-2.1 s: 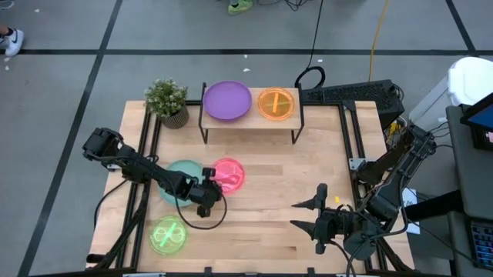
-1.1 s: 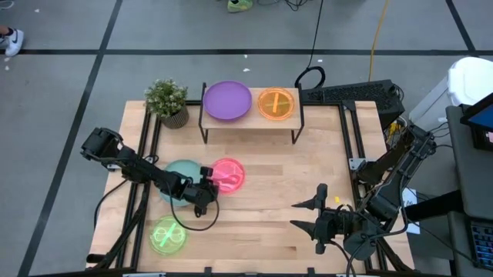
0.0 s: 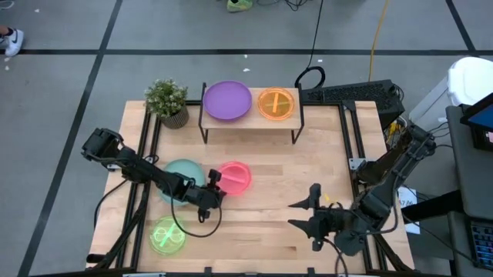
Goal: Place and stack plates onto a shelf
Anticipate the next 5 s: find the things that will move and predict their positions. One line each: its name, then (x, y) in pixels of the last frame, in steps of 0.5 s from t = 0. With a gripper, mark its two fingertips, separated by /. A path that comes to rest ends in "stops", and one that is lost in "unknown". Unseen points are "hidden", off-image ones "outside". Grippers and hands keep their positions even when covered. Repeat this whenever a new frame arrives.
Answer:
pink translucent plate: (233, 178) (238, 186) (244, 195) (246, 202) (245, 206) (246, 205) (248, 202) (250, 195) (256, 184) (261, 170) (267, 147)
robot's left gripper: (225, 194)/(225, 194) (227, 206)/(227, 206) (231, 212)/(231, 212) (230, 213)/(230, 213) (230, 218)/(230, 218) (230, 218)/(230, 218) (237, 209)/(235, 213) (243, 199)/(240, 211) (240, 183)/(241, 198) (230, 175)/(235, 190) (225, 170)/(232, 184)
robot's right gripper: (289, 220)/(288, 206) (277, 223)/(273, 210) (272, 215)/(268, 205) (265, 213)/(263, 208) (262, 212)/(260, 208) (262, 212)/(262, 211) (261, 213)/(261, 213) (261, 211)/(261, 211) (264, 201)/(264, 201) (267, 190)/(267, 190) (272, 168)/(272, 168)

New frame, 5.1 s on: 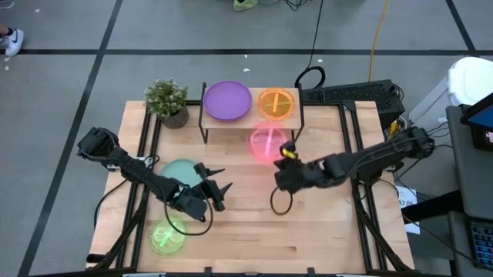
pink translucent plate: (269, 142) (274, 112) (276, 102) stops
robot's left gripper: (225, 170)/(232, 183) (228, 168)/(235, 182) (229, 168)/(235, 182) (229, 169)/(235, 183) (229, 169)/(235, 183) (229, 170)/(234, 184) (230, 175)/(235, 189) (225, 185)/(229, 199) (210, 191)/(215, 204) (194, 199)/(197, 212) (189, 195)/(192, 208)
robot's right gripper: (273, 161)/(273, 161) (277, 130)/(277, 130) (277, 116)/(277, 116) (276, 113)/(276, 113) (276, 114)/(276, 114) (276, 116)/(276, 112) (276, 131)/(277, 125) (283, 169)/(282, 163) (287, 182)/(286, 176) stops

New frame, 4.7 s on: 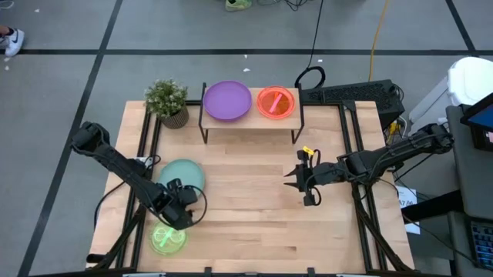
teal plate: (182, 182) (182, 182) (186, 182) (190, 183) (197, 181) (213, 165) (229, 132) (225, 104) (228, 99) stops
robot's left gripper: (190, 198)/(193, 211) (187, 196)/(191, 209) (189, 200)/(190, 204) (190, 201)/(190, 202) (198, 208)/(198, 208) (210, 192)/(210, 193) (225, 158)/(225, 159) (224, 130)/(224, 131) (226, 122)/(226, 123) (225, 120)/(225, 121) (224, 118)/(224, 119)

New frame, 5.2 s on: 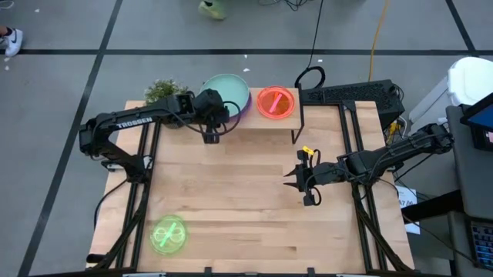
green translucent plate: (168, 235) (168, 235) (168, 235) (168, 235) (168, 235) (168, 235) (168, 235) (174, 235) (176, 234) (178, 234) (192, 219)
robot's left gripper: (224, 118)/(224, 119) (225, 116)/(226, 120) (226, 114)/(227, 119) (225, 128)/(225, 133) (213, 172)/(212, 177) (192, 206)/(191, 211) (182, 215)/(181, 220) (175, 213)/(174, 218) (174, 213)/(174, 218) (175, 216)/(175, 216) (186, 201)/(186, 202)

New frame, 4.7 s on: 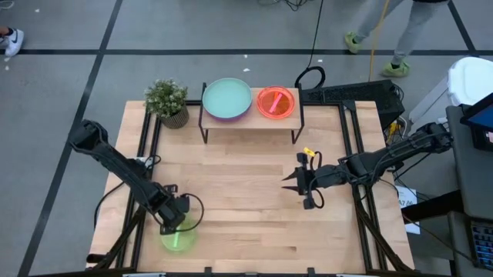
green translucent plate: (178, 234) (202, 208) (221, 192) (233, 186) (239, 185) (239, 189) (239, 193) stops
robot's left gripper: (177, 215)/(177, 215) (194, 192)/(194, 192) (206, 171)/(206, 171) (218, 172)/(218, 172) (224, 171)/(224, 171) (226, 170)/(226, 170) (227, 177)/(227, 177) (227, 181)/(227, 181) stops
robot's right gripper: (282, 186)/(281, 180) (275, 179)/(275, 173) (261, 190)/(261, 184) (257, 204)/(256, 198) (257, 189)/(258, 183) (258, 186)/(258, 181) (262, 215)/(259, 210) (255, 209)/(253, 206) stops

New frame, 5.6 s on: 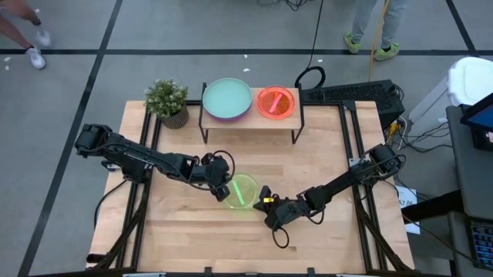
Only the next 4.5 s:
green translucent plate: (240, 192) (240, 191) (240, 190) (243, 190) (251, 186) (256, 185) (261, 174) (264, 151) (268, 127) (270, 112)
robot's right gripper: (252, 205)/(252, 205) (252, 204)/(252, 204) (252, 204)/(252, 204) (253, 205)/(253, 205) (260, 199)/(260, 199) (265, 200)/(265, 200) (268, 193)/(268, 193) (265, 176)/(265, 176) (265, 150)/(265, 150) (275, 123)/(275, 123)

